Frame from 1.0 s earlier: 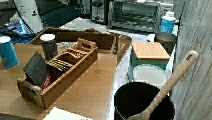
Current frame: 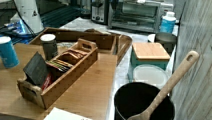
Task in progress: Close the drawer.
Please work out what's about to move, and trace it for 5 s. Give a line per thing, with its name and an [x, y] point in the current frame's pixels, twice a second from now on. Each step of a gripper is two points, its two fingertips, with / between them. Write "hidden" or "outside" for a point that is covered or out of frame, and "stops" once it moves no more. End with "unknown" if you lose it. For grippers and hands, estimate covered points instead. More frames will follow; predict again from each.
wooden drawer: [78, 44] [78, 44] [78, 44] [78, 44] [78, 44] [78, 44] [76, 46] [74, 49] [73, 50] hidden hidden
black robot gripper: [113, 9]/[115, 4] [108, 14]/[110, 8] [103, 18]/[105, 13] [101, 24]/[101, 20] [97, 30]/[97, 27] [90, 32]/[91, 31] [87, 35]/[89, 34] [86, 37]/[88, 36] [85, 40]/[86, 39] [82, 43]/[83, 42] [79, 46]/[81, 45]

